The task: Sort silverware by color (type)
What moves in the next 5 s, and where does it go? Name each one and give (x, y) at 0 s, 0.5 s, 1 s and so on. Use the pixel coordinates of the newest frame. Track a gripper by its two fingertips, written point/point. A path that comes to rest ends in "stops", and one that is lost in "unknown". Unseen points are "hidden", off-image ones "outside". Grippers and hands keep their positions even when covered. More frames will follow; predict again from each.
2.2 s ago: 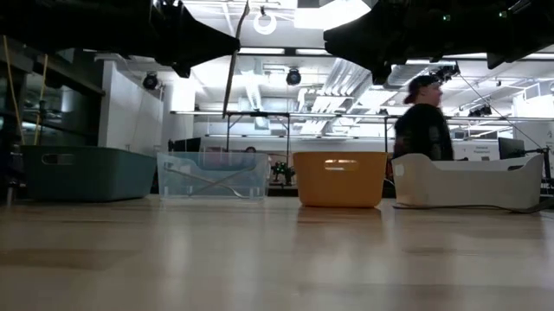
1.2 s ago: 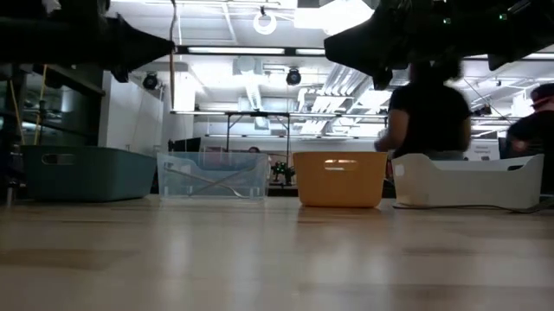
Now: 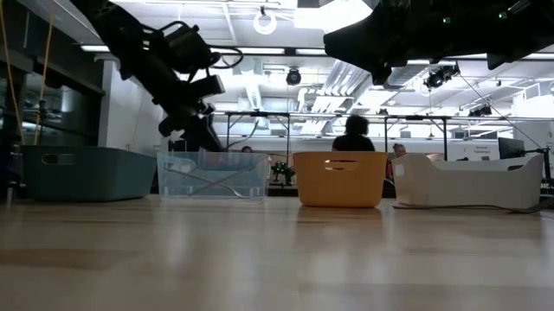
copper-colored knife: (225, 147) (213, 183) stops
robot's left gripper: (222, 151)/(222, 152) (214, 157)/(212, 160) (230, 90)/(228, 82) (211, 62)/(208, 52) (209, 61)/(206, 51) (211, 54)/(207, 43) stops
robot's right gripper: (324, 41)/(323, 49) (324, 41)/(323, 49) (324, 41)/(323, 49) (324, 40)/(323, 49) (323, 41)/(323, 50) (323, 41)/(323, 50) (323, 41)/(323, 50) (323, 41)/(323, 50) (323, 41)/(323, 50) (351, 87)/(351, 94) (452, 180)/(459, 181)

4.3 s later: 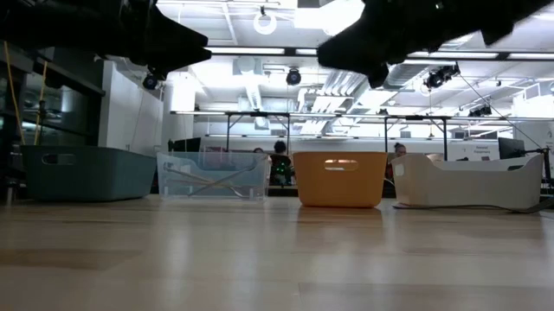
robot's right gripper: (317, 52)/(317, 62) (414, 139)/(419, 142) (458, 195)/(468, 195) (453, 194)/(464, 194) (454, 207)/(466, 207) (463, 208)/(475, 209) (475, 187)/(477, 187) (501, 191)/(502, 191) (489, 191)/(490, 191) (489, 191)/(489, 191) (485, 191)/(485, 190)

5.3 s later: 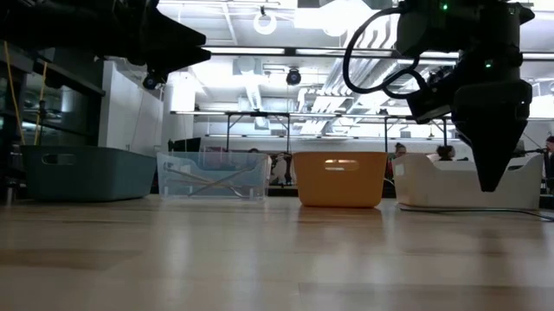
dark metal utensil: (485, 211) (485, 211) (484, 211) (472, 202) (405, 159) (290, 88) (283, 68) (282, 62) (281, 59) (285, 44) (352, 74)
robot's left gripper: (210, 54)/(206, 41) (210, 54)/(206, 41) (210, 52)/(206, 40) (210, 53)/(206, 40) (210, 52)/(206, 39) (211, 46)/(207, 31) (211, 28)/(205, 10) stops
robot's right gripper: (485, 191)/(485, 191) (499, 216)/(500, 213) (508, 230)/(511, 226) (511, 224)/(511, 224) (409, 182)/(409, 183) (277, 81)/(277, 81) (290, 60)/(290, 60) (278, 55)/(278, 56) (277, 50)/(277, 50) (278, 45)/(278, 46) (347, 69)/(348, 69)

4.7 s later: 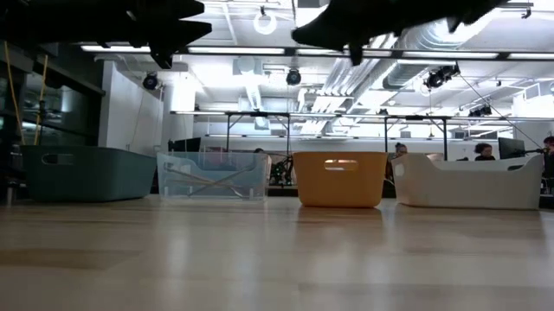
dark metal utensil: (294, 40) (391, 97) (446, 139) (479, 165) hidden hidden hidden hidden hidden hidden hidden
white plastic bin: (467, 182) (467, 182) (475, 183) (480, 183) stops
robot's right gripper: (292, 36)/(292, 36) (389, 99)/(389, 99) (465, 157)/(465, 156) (471, 168)/(472, 167) (462, 159)/(466, 157) (342, 75)/(344, 85) (300, 36)/(301, 46) (298, 43)/(299, 52) stops

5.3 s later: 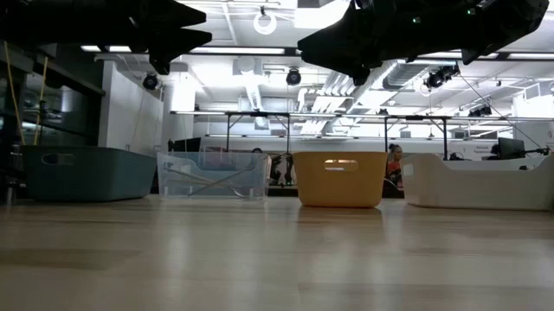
blue fork: hidden hidden hidden hidden hidden hidden hidden hidden hidden (170, 69) (222, 97)
robot's left gripper: (211, 35)/(206, 19) (167, 34)/outside outside outside outside outside outside outside outside (133, 75)/(133, 75) (234, 91)/(234, 91)
robot's right gripper: (298, 47)/(300, 56) (298, 46)/(300, 56) (298, 47)/(300, 57) (299, 48)/(300, 57) (299, 54)/(301, 63) stops

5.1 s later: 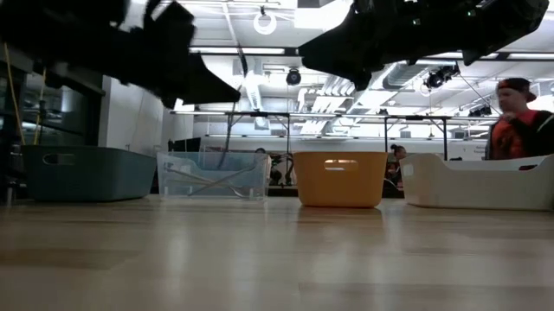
blue fork: (235, 105) (269, 115) (277, 114) (286, 105) (312, 87) (333, 73) (333, 72) (329, 76) stops
robot's left gripper: (238, 96)/(238, 96) (278, 105)/(278, 105) (280, 102)/(280, 102) (285, 96)/(285, 96) (268, 98)/(273, 97) (221, 53)/(225, 47) (205, 45)/(208, 38) stops
robot's right gripper: (299, 53)/(301, 62) (286, 73)/(292, 79) (281, 80)/(290, 84) (284, 80)/(284, 81) (302, 73)/(303, 73) (336, 39)/(336, 39) (335, 40)/(335, 40) (329, 45)/(329, 45) stops

